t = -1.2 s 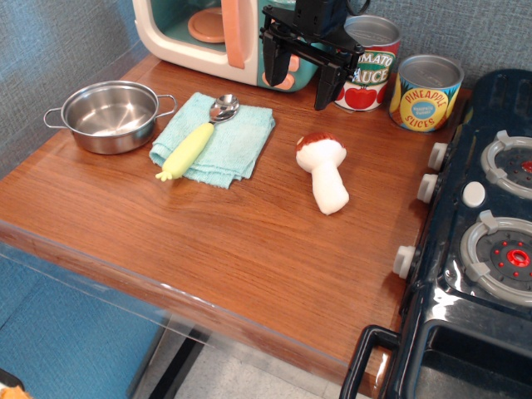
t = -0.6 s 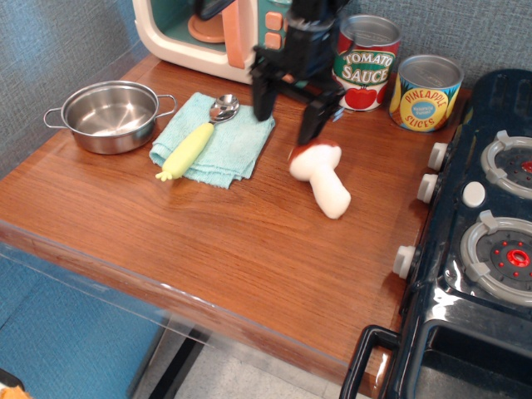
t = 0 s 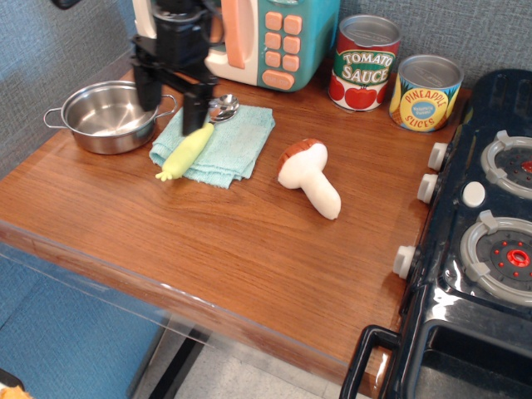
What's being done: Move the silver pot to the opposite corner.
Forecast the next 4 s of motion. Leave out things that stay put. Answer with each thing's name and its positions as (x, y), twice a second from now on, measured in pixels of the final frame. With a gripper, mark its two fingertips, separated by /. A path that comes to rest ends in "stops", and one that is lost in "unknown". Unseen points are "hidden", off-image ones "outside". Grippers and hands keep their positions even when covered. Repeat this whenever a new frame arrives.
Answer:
silver pot: (111, 117) (110, 117) (109, 116) (126, 105) (154, 87) (204, 151) (255, 215) (277, 237) (278, 234)
black robot gripper: (148, 110)/(190, 134) (142, 121)/(171, 140) (137, 133)/(153, 146) (155, 127)/(166, 136) (190, 108)/(199, 116) (237, 178)/(247, 188) (284, 249)/(295, 260) (305, 254)/(324, 272) (308, 231)/(334, 255)

